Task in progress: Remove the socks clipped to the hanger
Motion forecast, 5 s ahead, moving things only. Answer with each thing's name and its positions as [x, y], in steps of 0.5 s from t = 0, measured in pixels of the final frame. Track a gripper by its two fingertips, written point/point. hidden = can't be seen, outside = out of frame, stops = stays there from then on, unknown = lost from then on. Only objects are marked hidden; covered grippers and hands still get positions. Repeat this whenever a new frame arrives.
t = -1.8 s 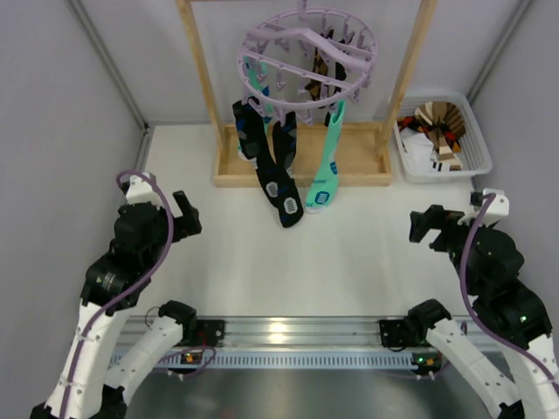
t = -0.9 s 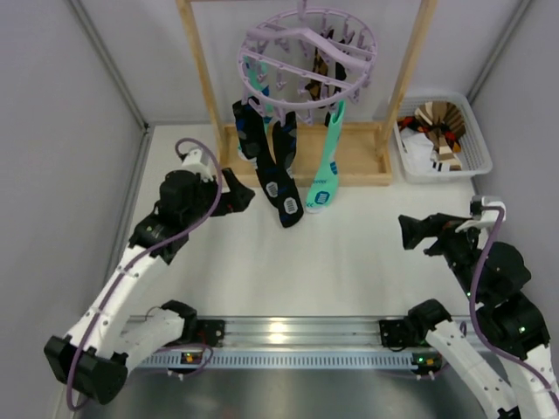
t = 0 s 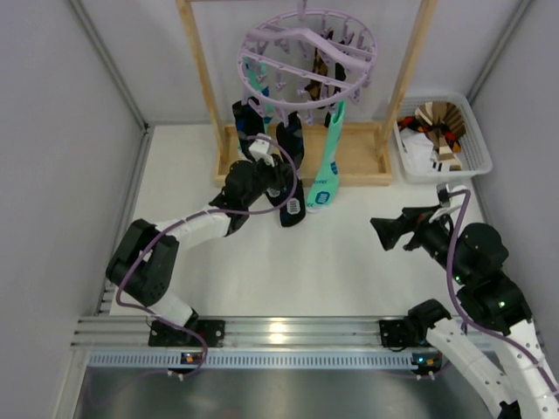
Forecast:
black sock with blue patches: [291, 168] [304, 171] [302, 179] [299, 181] [300, 182] [311, 183] [316, 182] [319, 181] [319, 181] [319, 181] [318, 185]
mint green sock: [327, 162] [332, 160] [339, 154] [337, 157] [336, 157] [337, 155] [340, 151] [343, 149] stops
second black sock with blue patches: [259, 152] [259, 153] [265, 154] [263, 155] [263, 155] [265, 157] [268, 158] stops
robot's left gripper: [292, 165]/[295, 167] [307, 178]/[307, 178] [301, 187]/[301, 187] [298, 190]/[298, 190] [301, 192]/[301, 192] [312, 191]/[312, 191] [315, 188]/[315, 188] [318, 189]/[318, 189] stops
robot's right gripper: [372, 217]/[402, 208] [365, 197]/[394, 189] [376, 179]/[408, 174] [378, 178]/[410, 172] [351, 163]/[377, 156] [320, 130]/[350, 125] [302, 132]/[329, 124] [297, 126]/[324, 117] [303, 123]/[324, 115] [307, 116]/[319, 112] [308, 115]/[315, 112]

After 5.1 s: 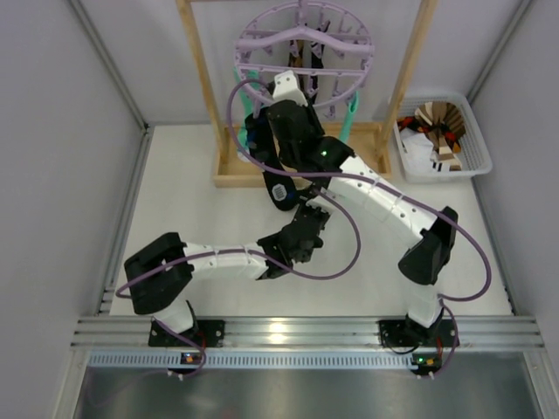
black sock with blue patches: [317, 187] [316, 214] [316, 234] [369, 228] [411, 173] [413, 159] [394, 172] [351, 217] [328, 235] [382, 199] [430, 159]
mint green sock: [341, 145] [342, 151] [343, 152] [333, 155] stops
second black sock with blue patches: [269, 160] [266, 160] [263, 155] stops
robot's left gripper: [319, 193]/[319, 193] [315, 199]/[315, 199] [319, 216]/[319, 216] [376, 207]/[376, 207] [423, 156]/[423, 156] [431, 131]/[431, 131] [407, 142]/[407, 142] [353, 206]/[353, 206] [331, 225]/[331, 225] [288, 192]/[311, 203] [252, 214]/[278, 227]
robot's right gripper: [304, 117]/[313, 114] [294, 135]/[326, 124] [322, 158]/[362, 145] [409, 172]/[453, 173] [453, 185]/[497, 193] [430, 194]/[473, 200] [423, 191]/[465, 192] [365, 222]/[395, 197] [332, 231]/[333, 228] [369, 189]/[371, 189] [437, 129]/[439, 129]

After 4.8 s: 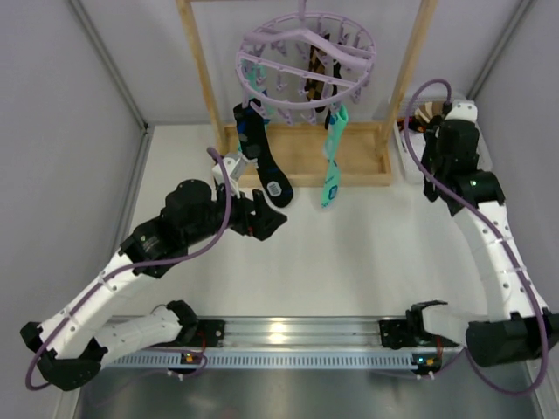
black sock with blue patches: [432, 163] [425, 151] [418, 140] stops
mint green sock: [333, 156] [333, 156] [333, 156] [333, 156] [333, 156] [337, 158] [333, 163] [322, 166] [313, 164] stops
robot's left gripper: [259, 206]/[285, 217] [239, 228]/[265, 242] [223, 220]/[253, 225] [240, 183]/[273, 181] [284, 146]/[322, 145] [315, 129]/[353, 130] [329, 122]/[364, 125] [319, 114]/[352, 116] [312, 111]/[340, 112] [305, 111]/[334, 111] [315, 111]/[322, 111]
robot's right gripper: [431, 154]/[433, 154] [431, 107]/[438, 108] [415, 117]/[443, 129] [326, 177]/[351, 172] [321, 176]/[343, 172] [332, 172]/[333, 172] [325, 178]/[326, 178] [311, 184]/[311, 184] [300, 183]/[301, 182] stops

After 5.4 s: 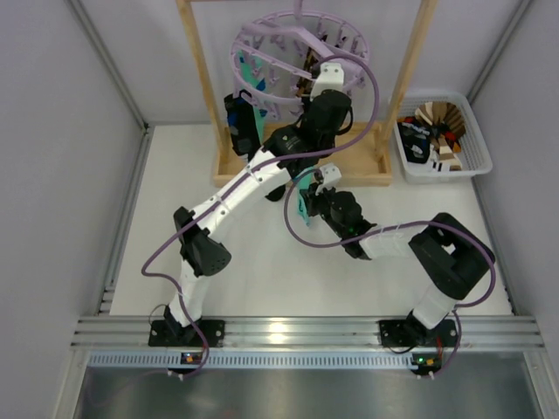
purple round clip hanger: [300, 60] [301, 58] [300, 58] [297, 55] [294, 51] [291, 49] [286, 47] [300, 56] [298, 62] stops
mint green sock: [309, 168] [309, 168] [306, 167] [304, 168] [303, 168] [303, 168] [304, 169] [302, 170] [297, 170] [296, 170] hidden
second black sock with blue patches: [252, 147] [251, 144] [246, 138] [244, 136] [242, 133] [239, 129] [238, 130] [248, 138] [246, 140] stops
robot's left gripper: [315, 112]/[321, 112] [307, 109]/[329, 109] [295, 103]/[322, 102] [291, 106]/[312, 105] [287, 106]/[308, 105] [292, 107]/[297, 107] [289, 109]/[302, 108] [279, 113]/[310, 112] [283, 112]/[316, 112] [287, 114]/[324, 114] [272, 115]/[311, 114]
robot's right gripper: [301, 190]/[301, 189] [301, 191]/[302, 190] [299, 189]/[300, 189] [294, 194]/[295, 194] [294, 194]/[295, 194] [294, 194]/[295, 194] [298, 196]/[299, 196] [293, 194]/[294, 194] [286, 189]/[286, 189] [284, 188]/[285, 187] [262, 191]/[263, 190]

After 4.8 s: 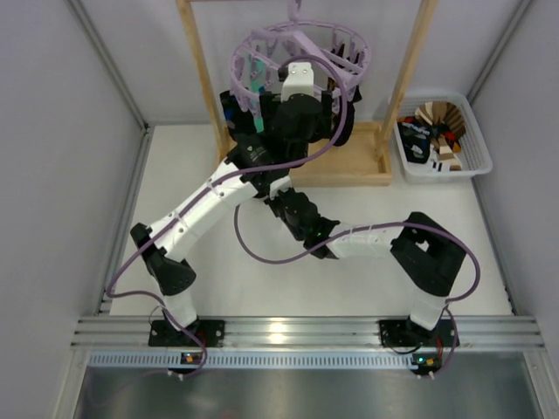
mint green sock: hidden hidden hidden hidden hidden hidden [314, 194] [383, 171] [436, 148] [446, 141] [449, 143]
second black sock with blue patches: [245, 142] [242, 135] [242, 134] [243, 133] [243, 130] [243, 131] [243, 138] [242, 146] stops
robot's left gripper: [280, 114]/[318, 114] [265, 121]/[304, 120] [264, 112]/[300, 111] [262, 111]/[289, 110] [262, 110]/[275, 110] [266, 111]/[273, 111] [268, 120]/[304, 120] [224, 160]/[261, 158] [203, 192]/[237, 192] [216, 213]/[248, 215] [244, 212]/[271, 214]
robot's right gripper: [271, 187]/[272, 187] [261, 191]/[261, 191] [259, 192]/[259, 191] [256, 194]/[257, 193] [255, 194]/[256, 194] [261, 205]/[262, 204] [324, 187]/[325, 187] [411, 150]/[412, 150] [453, 108]/[456, 109] [417, 122]/[447, 133] [375, 169]/[391, 173]

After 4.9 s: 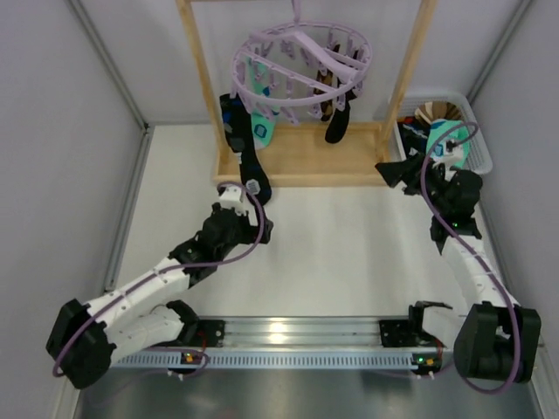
second black sock with blue patches: [244, 150] [242, 146] [239, 144] [240, 144] [248, 147] [256, 150] [274, 152] [299, 154] [324, 155] [330, 158] [328, 160]
robot's left gripper: [243, 220]/[271, 223] [234, 155]/[258, 160] [221, 125]/[245, 135] [218, 126]/[242, 136] [242, 122]/[263, 133] [262, 129]/[264, 131] [282, 145]/[283, 145] [328, 169]/[328, 170] [333, 163]/[334, 163] stops
robot's right gripper: [378, 163]/[395, 168] [374, 178]/[390, 174] [361, 186]/[378, 176] [355, 188]/[371, 177] [349, 191]/[366, 178] [346, 191]/[363, 178] [353, 179]/[373, 166] [370, 151]/[396, 140] [341, 112]/[370, 105] [315, 129]/[341, 117] [320, 119]/[341, 108]

